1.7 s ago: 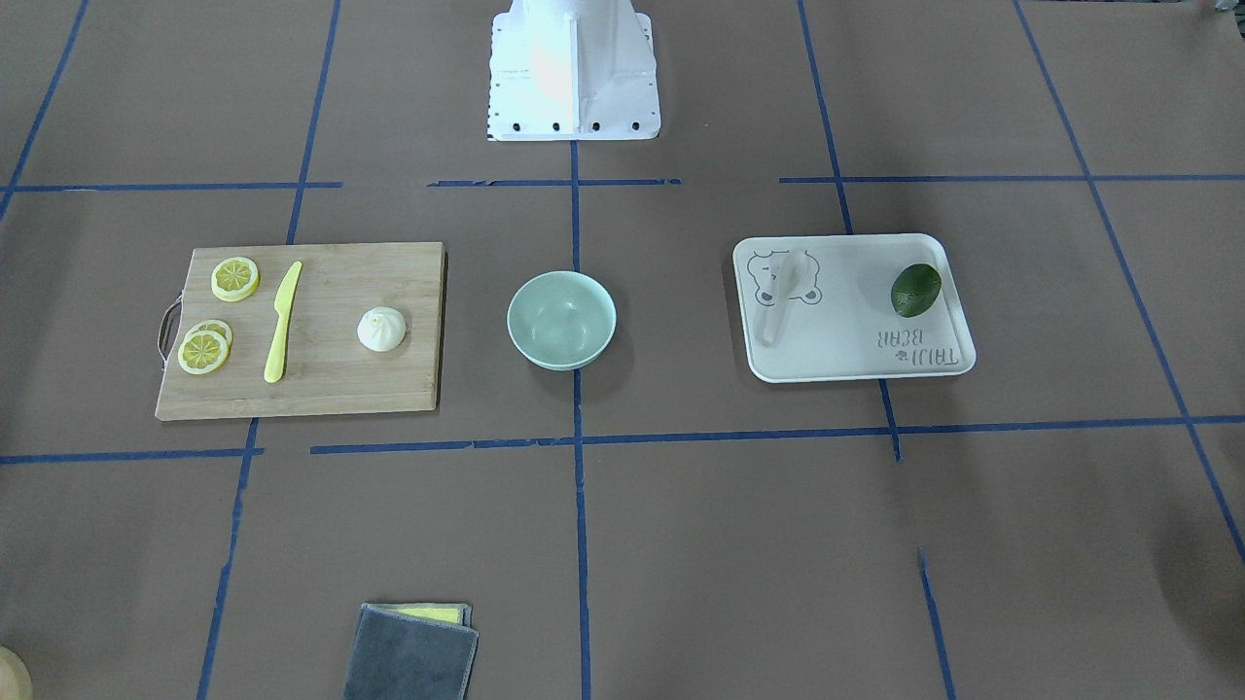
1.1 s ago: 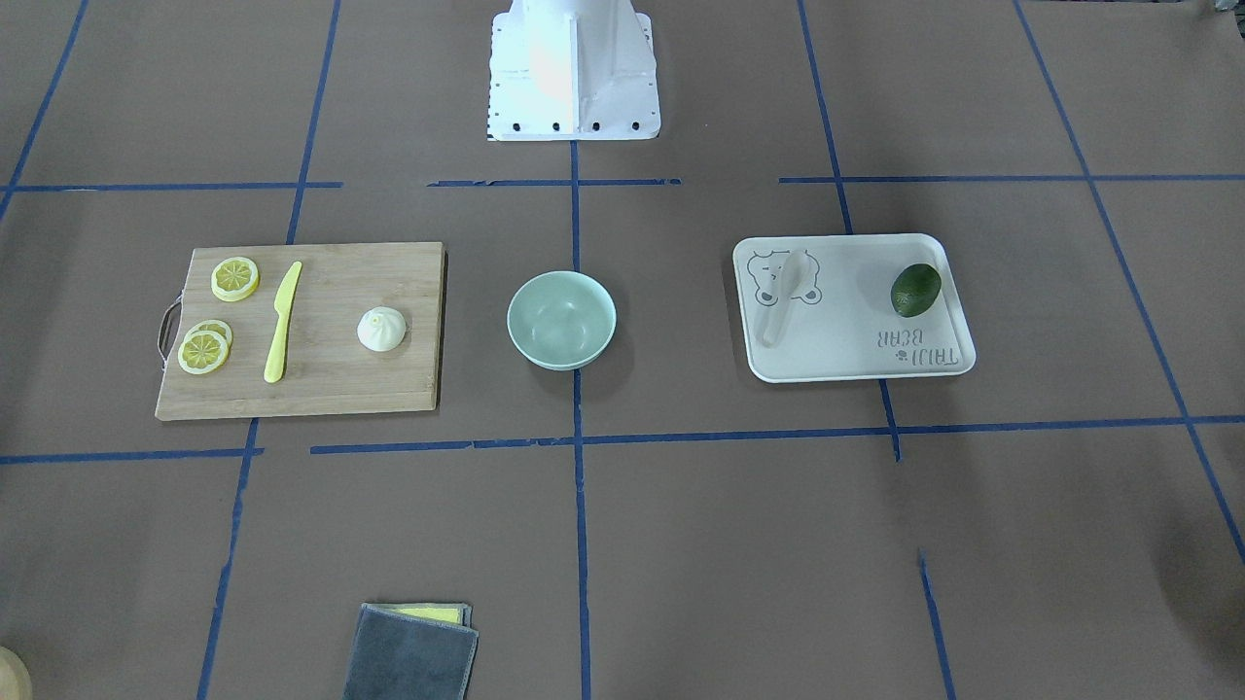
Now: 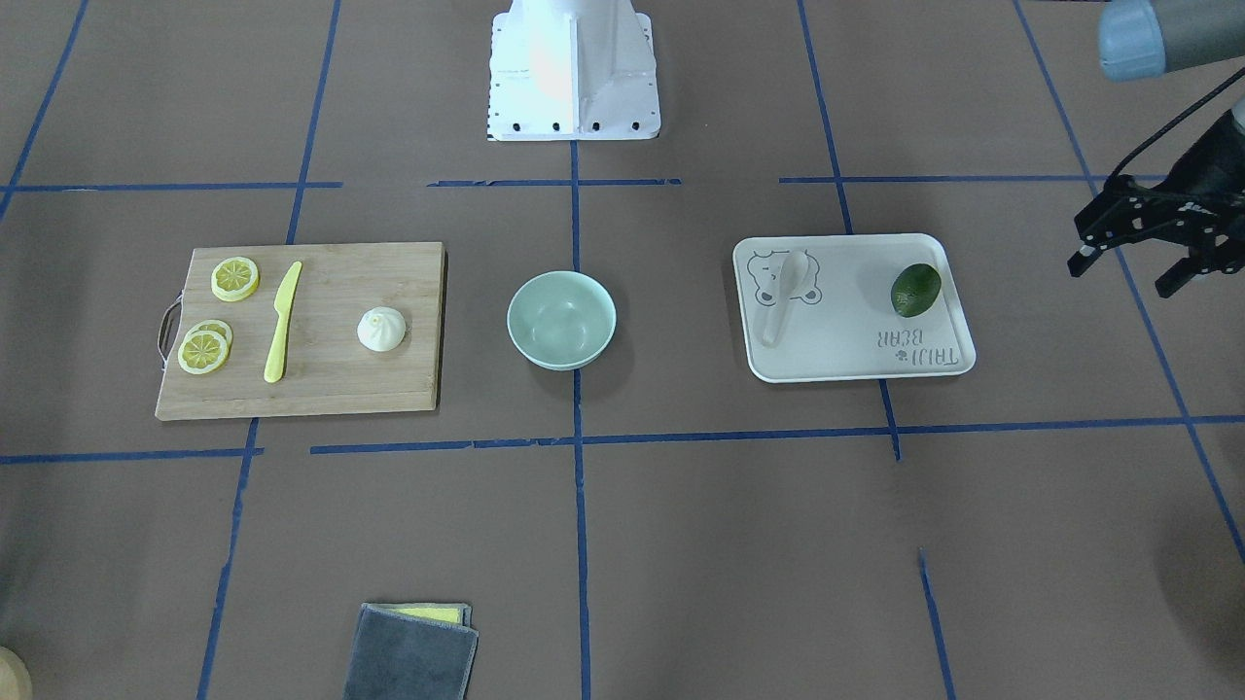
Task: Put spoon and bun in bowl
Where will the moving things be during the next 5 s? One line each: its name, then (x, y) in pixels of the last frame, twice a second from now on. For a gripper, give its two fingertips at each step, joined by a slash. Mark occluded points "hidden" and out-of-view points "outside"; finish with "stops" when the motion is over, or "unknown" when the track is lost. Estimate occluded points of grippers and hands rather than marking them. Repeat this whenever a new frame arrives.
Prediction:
robot's left gripper: (1157, 292)/(1075, 273) (962, 299)/(888, 291) (861, 305)/(794, 304) (840, 313)/(780, 312) (819, 311)/(765, 309) (813, 313)/(764, 311) (809, 312)/(763, 309) (799, 306)/(756, 304) (790, 305)/(761, 303) (778, 303)/(767, 303) (776, 302)/(772, 301)
robot's right gripper: outside outside (40, 340)/outside (153, 326)/(80, 327) (198, 325)/(126, 325) (206, 325)/(134, 326) stops

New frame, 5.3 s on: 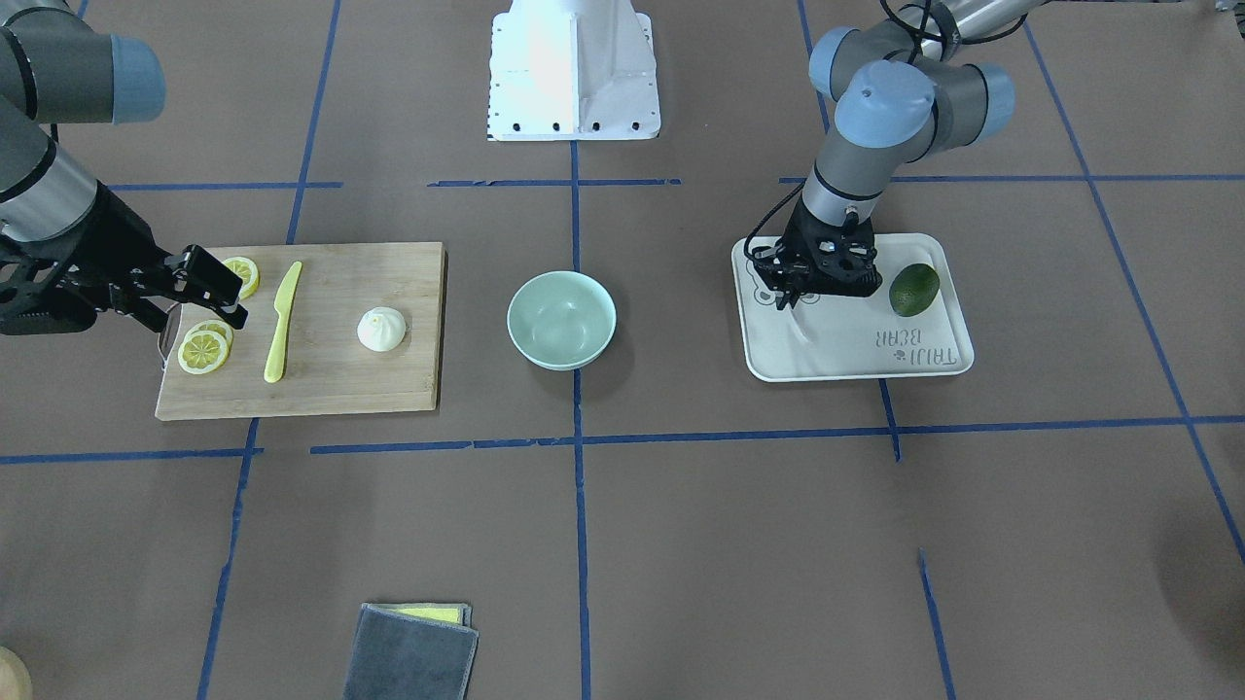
white spoon: (776, 296) (762, 309) (734, 308) (704, 305) (673, 307) (643, 317) (613, 323) (584, 329) (577, 333) (571, 338) (568, 340)
white bun: (381, 329) (381, 329) (381, 329) (381, 329) (381, 327) (379, 323) (365, 324) (350, 325) (372, 322) (394, 320) (442, 319)
robot's left gripper: (785, 307)/(780, 307) (769, 320)/(764, 320) (711, 320)/(707, 320) (695, 322)/(691, 322) (684, 322)/(679, 322) (650, 335)/(645, 336) (616, 357)/(612, 357) (587, 345)/(582, 345) (594, 325)/(556, 327) (642, 321)/(577, 320) (770, 314)/(695, 312)
robot's right gripper: (238, 323)/(164, 326) (338, 317)/(265, 320) (411, 313)/(342, 318) (417, 331)/(349, 334) (401, 335)/(356, 336) (387, 328)/(373, 328) (371, 320)/(359, 320) (356, 326)/(348, 326) (356, 327)/(348, 327) (373, 327)/(365, 327) (450, 314)/(442, 315)

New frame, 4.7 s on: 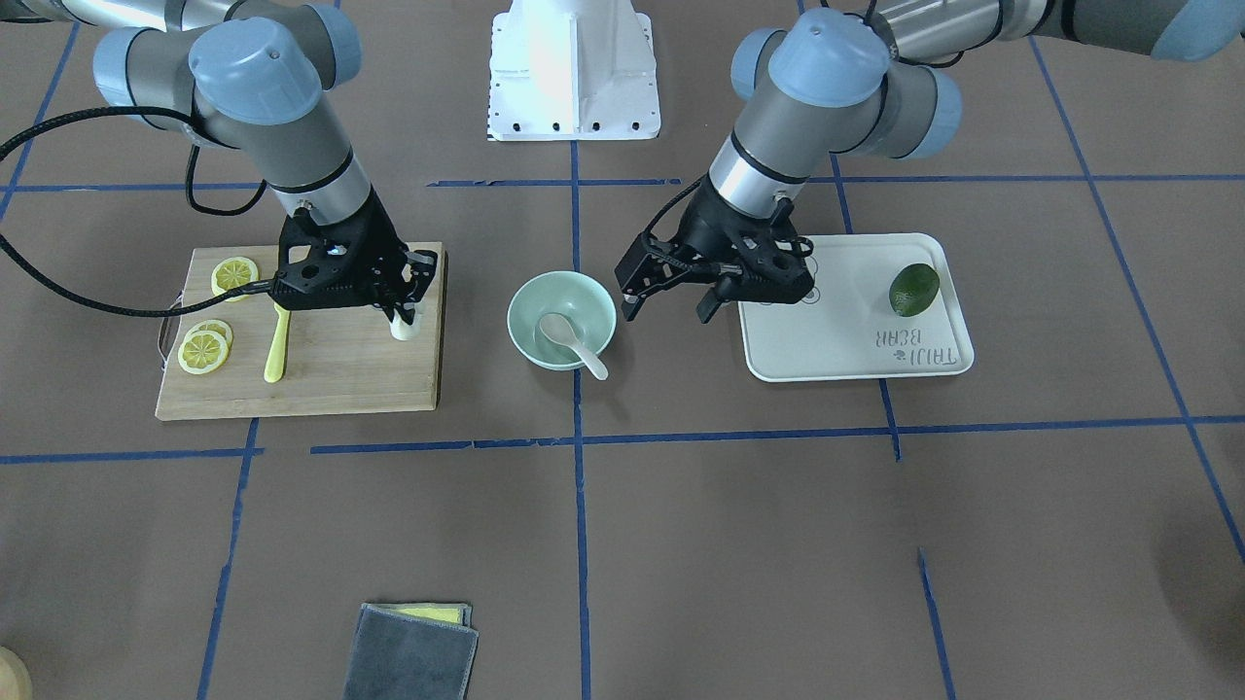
white bun: (405, 319) (479, 320) (550, 321) (542, 316) (543, 323) (549, 335) stops
robot's left gripper: (700, 319)/(631, 316) (852, 316)/(773, 315) (1011, 327)/(923, 325) (1139, 333)/(1041, 328) outside/(1161, 321) outside outside outside outside stops
robot's right gripper: (407, 322)/(399, 322) (505, 317)/(497, 318) (556, 323)/(547, 324) (586, 315)/(533, 321) (604, 307)/(532, 315) (603, 303)/(531, 312) (505, 290)/(428, 300) (276, 305)/(191, 320) (3, 299)/outside outside outside

